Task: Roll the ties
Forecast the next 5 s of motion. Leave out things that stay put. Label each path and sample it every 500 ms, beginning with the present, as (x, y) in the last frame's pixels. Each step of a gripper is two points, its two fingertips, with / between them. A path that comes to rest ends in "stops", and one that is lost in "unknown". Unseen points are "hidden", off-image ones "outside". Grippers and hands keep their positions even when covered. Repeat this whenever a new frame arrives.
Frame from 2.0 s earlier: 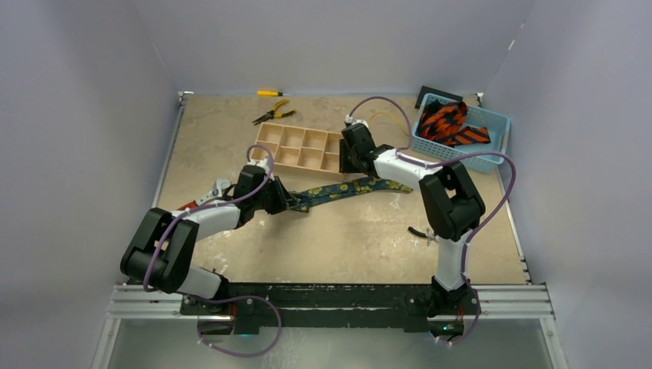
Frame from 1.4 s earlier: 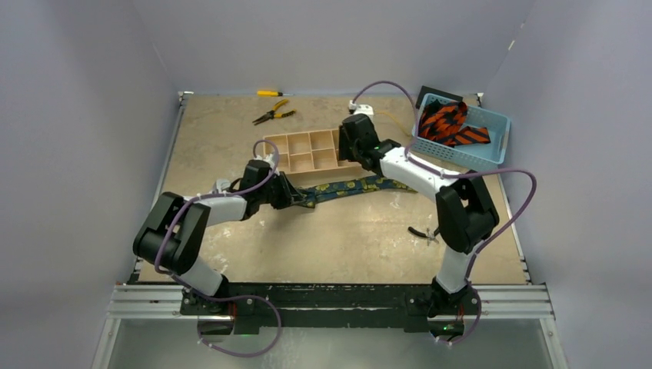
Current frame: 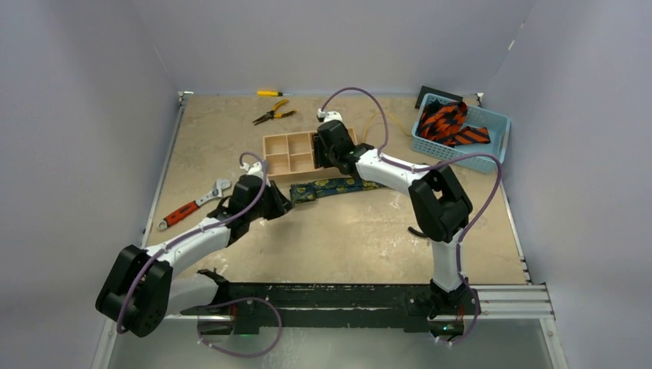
robot's left gripper: (292, 205)/(294, 205) (304, 218)/(305, 218) (311, 201)/(312, 201) (309, 193)/(310, 193) (309, 193)/(310, 193) (297, 197)/(298, 197) (301, 211)/(302, 211) (304, 193)/(305, 193) (301, 190)/(302, 190) (279, 190)/(286, 189) (279, 189)/(294, 182)
robot's right gripper: (317, 159)/(327, 157) (314, 165)/(323, 163) (313, 166)/(322, 164) (312, 167)/(321, 165) (312, 167)/(320, 166) (311, 167)/(321, 166) (312, 167)/(321, 166) (312, 167)/(321, 166) (312, 166)/(321, 165) (315, 164)/(326, 164) (310, 167)/(317, 167)

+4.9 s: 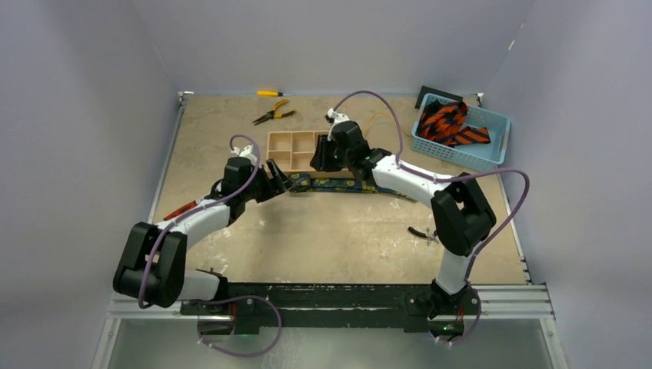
dark blue floral tie: (348, 186) (348, 186) (347, 186) (346, 186) (346, 187) (346, 187) (346, 187) (344, 188) (334, 192) stops
robot's left gripper: (278, 190)/(294, 183) (282, 189)/(295, 183) (283, 188)/(295, 181) (285, 186)/(297, 179) (291, 185)/(302, 179) (295, 185)/(304, 181) (299, 184)/(304, 182) (292, 185)/(295, 185) (268, 194)/(272, 194) stops
robot's right gripper: (311, 164)/(318, 163) (304, 177)/(309, 177) (305, 179)/(310, 179) (312, 183)/(316, 183) (313, 183)/(317, 183) (315, 183)/(319, 183) (316, 183)/(320, 184) (315, 185)/(321, 185) (317, 193)/(323, 193) (293, 196)/(297, 196) (287, 199)/(290, 199)

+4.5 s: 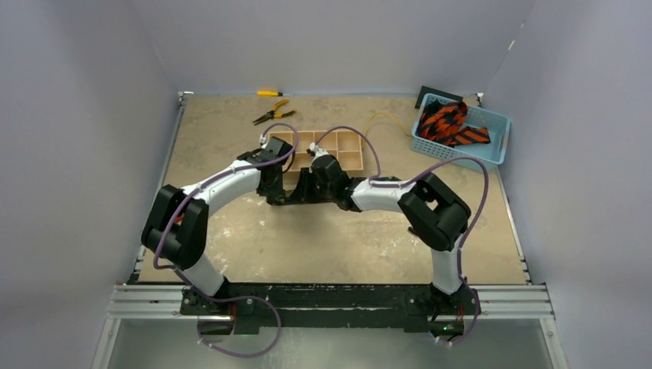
robot's right gripper: (292, 196)/(296, 196) (288, 199)/(291, 199) (318, 190)/(322, 191) (343, 188)/(346, 189) (354, 192)/(368, 196) (364, 197)/(373, 201) (366, 198)/(367, 199) (370, 185)/(370, 185) (376, 182)/(381, 184) (357, 176)/(357, 176) (359, 183)/(360, 183)

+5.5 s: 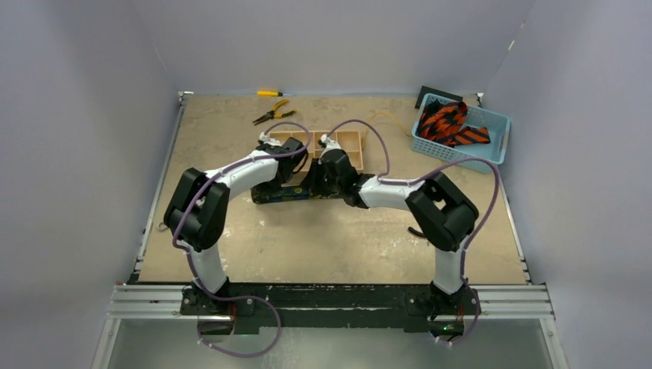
robot's left gripper: (255, 191)/(259, 191) (260, 188)/(263, 188) (261, 189)/(264, 190) (267, 189)/(273, 191) (275, 191)/(288, 193) (281, 190)/(299, 192) (283, 183)/(301, 183) (241, 186)/(262, 175) (253, 187)/(269, 178) (256, 188)/(271, 179) (261, 194)/(275, 186)
robot's right gripper: (302, 184)/(303, 184) (304, 192)/(305, 192) (314, 195)/(318, 195) (330, 198)/(335, 198) (334, 197)/(339, 198) (335, 200)/(341, 200) (332, 199)/(337, 199) (291, 189)/(299, 189) (286, 190)/(292, 190) (284, 190)/(289, 190) (290, 189)/(294, 190)

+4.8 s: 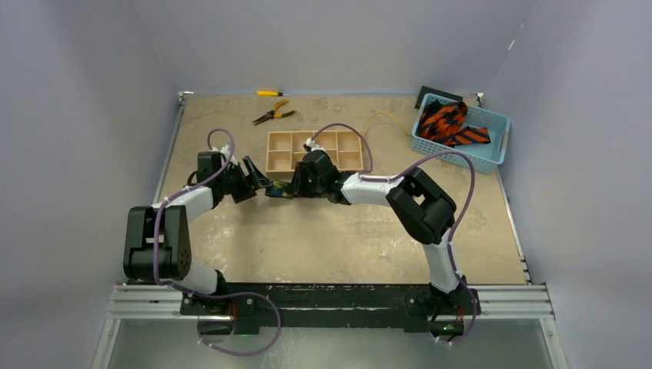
robot's left gripper: (257, 192)/(272, 183) (265, 193)/(280, 186) (268, 186)/(282, 183) (274, 186)/(278, 185) (268, 189)/(280, 184) (263, 184)/(264, 184) (277, 212)/(278, 212) (280, 195)/(281, 194) (281, 192)/(282, 191) (281, 190)/(284, 189) (253, 187)/(274, 179)
robot's right gripper: (289, 190)/(293, 191) (291, 189)/(295, 189) (291, 189)/(296, 189) (292, 189)/(297, 190) (299, 191)/(304, 191) (300, 184)/(304, 183) (305, 178)/(309, 178) (309, 184)/(312, 184) (309, 186)/(313, 185) (311, 183)/(315, 183) (303, 181)/(309, 181)

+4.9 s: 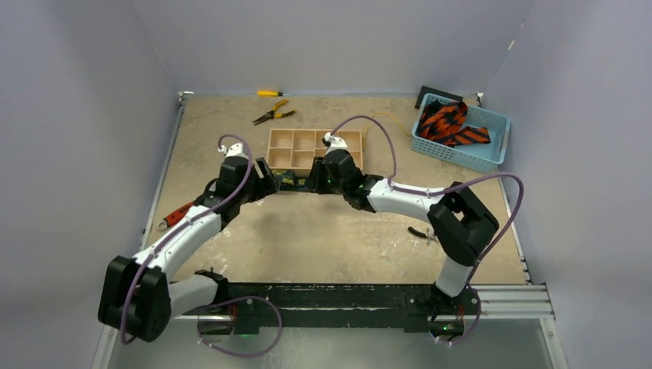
robot's left gripper: (258, 189)/(278, 182) (258, 182)/(272, 175) (264, 181)/(277, 174) (265, 183)/(278, 177) (271, 181)/(282, 175) (273, 183)/(286, 177) (271, 186)/(284, 180) (280, 185)/(288, 182) (283, 184)/(287, 183) (270, 185)/(275, 185) (280, 186)/(285, 187)
robot's right gripper: (306, 182)/(312, 182) (293, 182)/(298, 182) (286, 176)/(291, 176) (290, 181)/(294, 181) (295, 181)/(299, 181) (296, 181)/(299, 181) (298, 182)/(302, 183) (298, 182)/(302, 183) (300, 184)/(304, 184) (315, 184)/(320, 185) (337, 194)/(343, 194)

